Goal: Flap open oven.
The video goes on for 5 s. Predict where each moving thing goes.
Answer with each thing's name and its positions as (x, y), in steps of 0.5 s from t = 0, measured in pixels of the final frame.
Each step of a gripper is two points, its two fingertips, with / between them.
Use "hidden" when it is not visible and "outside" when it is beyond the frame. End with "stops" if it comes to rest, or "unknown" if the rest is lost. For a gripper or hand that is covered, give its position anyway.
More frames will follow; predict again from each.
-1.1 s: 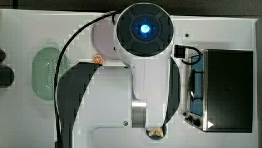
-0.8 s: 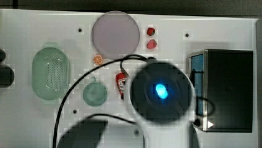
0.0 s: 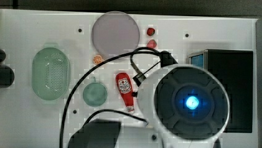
blue oven door with black handle: (196, 85) (196, 85) (196, 85) (196, 85) (196, 85) (196, 85) (194, 85) (187, 84) (178, 84) (174, 83) (174, 83)
gripper: (154, 100)/(147, 91) (174, 96)/(167, 90) (202, 90)/(194, 87) (209, 89)/(202, 87) (203, 91)/(197, 90) (204, 89)/(197, 88) (201, 87)/(194, 87) (185, 85)/(179, 85) (168, 83)/(162, 84) (160, 87)/(155, 87) (154, 80)/(149, 78)

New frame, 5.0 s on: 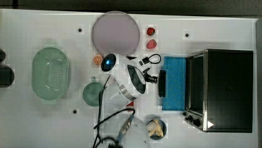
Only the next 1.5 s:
gripper: (155, 81)/(149, 80) (142, 69)/(137, 65) (148, 82)/(142, 75) (154, 93)/(148, 85)

